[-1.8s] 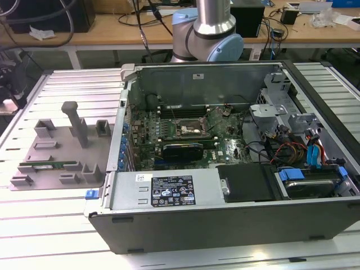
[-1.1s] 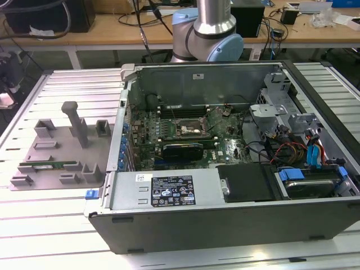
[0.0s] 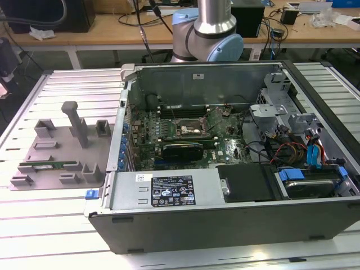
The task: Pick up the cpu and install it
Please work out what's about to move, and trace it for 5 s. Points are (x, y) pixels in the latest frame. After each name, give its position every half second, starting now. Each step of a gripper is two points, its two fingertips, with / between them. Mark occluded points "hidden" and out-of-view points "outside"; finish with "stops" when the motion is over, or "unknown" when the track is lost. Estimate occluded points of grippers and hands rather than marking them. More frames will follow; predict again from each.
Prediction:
square silver CPU: (0, 92) (0, 91) (2, 90) (7, 90) (11, 90) (19, 90) (26, 89) (33, 89) (43, 88) (56, 88) (69, 87)
gripper: (11, 89)/outside (10, 88)/outside (15, 88)/outside (22, 88)/outside (27, 88)/(5, 88) (35, 87)/(13, 88) (41, 87)/(19, 87) (48, 87)/(26, 87) (58, 87)/(36, 87) (68, 87)/(46, 87) (79, 87)/(57, 87)

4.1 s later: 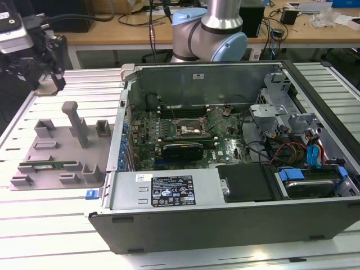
square silver CPU: (46, 88) (58, 88) (71, 87) (85, 87) (99, 86) (114, 86) (128, 85) (142, 85) (156, 84) (170, 83) (176, 84)
gripper: (61, 87)/(39, 87) (70, 87)/(48, 87) (82, 86)/(60, 87) (97, 86)/(74, 86) (113, 86)/(90, 86) (126, 86)/(104, 86) (141, 85)/(119, 86) (157, 85)/(135, 85) (173, 85)/(152, 85) (185, 85)/(164, 85) (190, 85)/(169, 85)

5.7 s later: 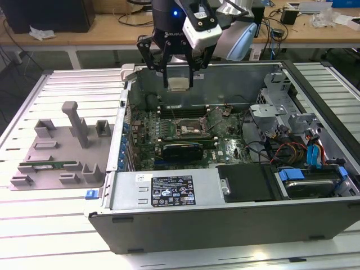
square silver CPU: (178, 84) (179, 89) (180, 94) (182, 98) (183, 102) (184, 107) (187, 111) (189, 112) (190, 113) stops
gripper: (190, 87)/(169, 87) (191, 91)/(170, 91) (191, 95)/(171, 96) (193, 100)/(173, 100) (194, 105)/(174, 105) (195, 109)/(176, 109) (197, 113)/(178, 113) (199, 115)/(180, 115) (198, 115)/(181, 115) (198, 114)/(180, 114) (200, 115)/(183, 116)

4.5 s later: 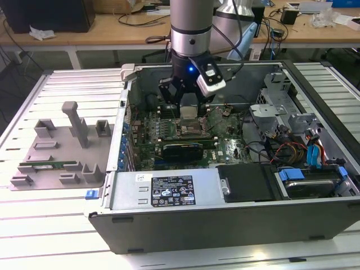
gripper: (198, 114)/(180, 114) (200, 115)/(183, 116) (202, 116)/(185, 116) (202, 116)/(185, 116) (202, 116)/(185, 116) (202, 116)/(185, 116) (202, 117)/(186, 115) (203, 118)/(186, 115) (203, 119)/(187, 114) stops

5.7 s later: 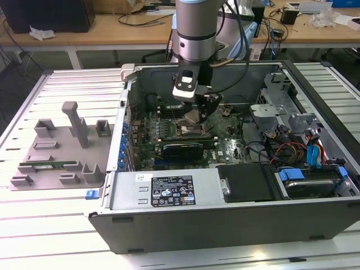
square silver CPU: (193, 116) (193, 117) (193, 117) (193, 118) (193, 118) (193, 119) (193, 120) (192, 121) (191, 122) stops
gripper: (202, 122)/(190, 114) (201, 123)/(191, 114) (200, 124)/(192, 114) (199, 124)/(193, 114) (199, 125)/(193, 114) (198, 126)/(194, 114) (197, 127)/(194, 116) (195, 128)/(193, 117) stops

